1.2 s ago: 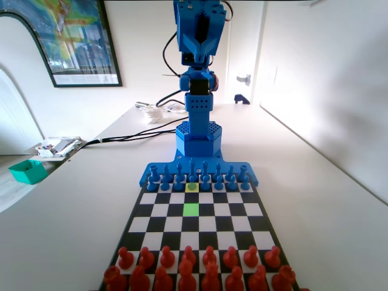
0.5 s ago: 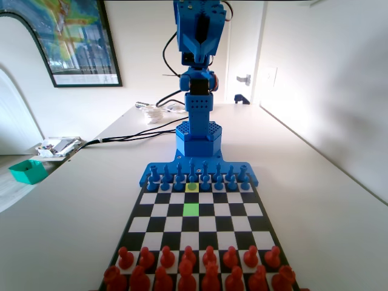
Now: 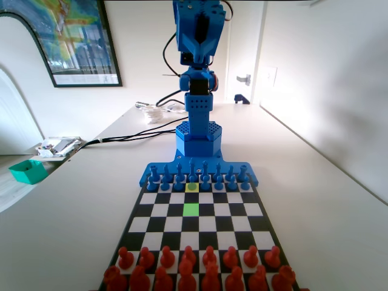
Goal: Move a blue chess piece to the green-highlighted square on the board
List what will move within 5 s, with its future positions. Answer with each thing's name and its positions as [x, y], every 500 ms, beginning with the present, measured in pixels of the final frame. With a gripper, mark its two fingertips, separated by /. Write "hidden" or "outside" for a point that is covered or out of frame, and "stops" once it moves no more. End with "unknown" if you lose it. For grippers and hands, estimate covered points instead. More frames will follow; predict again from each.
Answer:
gripper: [194, 76]/[194, 76] [197, 83]/[197, 83] [181, 133]/[181, 133] [180, 160]/[182, 158] [184, 176]/[187, 172] [189, 183]/[192, 179] [192, 188]/[195, 183] [192, 192]/[195, 188] [192, 193]/[194, 190] [191, 199]/[192, 198] [191, 200]/[191, 199]

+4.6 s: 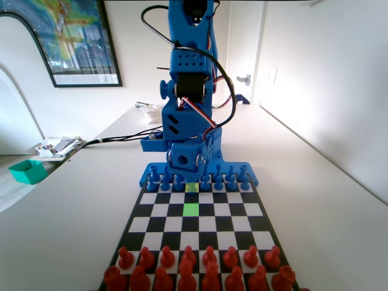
blue pawn: [192, 187] [192, 187] [190, 190] [189, 201] [191, 206] stops
gripper: [191, 200]/[192, 199] [191, 199]/[192, 198] [190, 202]/[190, 201] [188, 214]/[189, 213] [191, 221]/[193, 218] [191, 215]/[194, 208] [189, 190]/[192, 184] [188, 113]/[188, 113] [195, 84]/[195, 84] [197, 90]/[197, 90] [196, 82]/[196, 82]

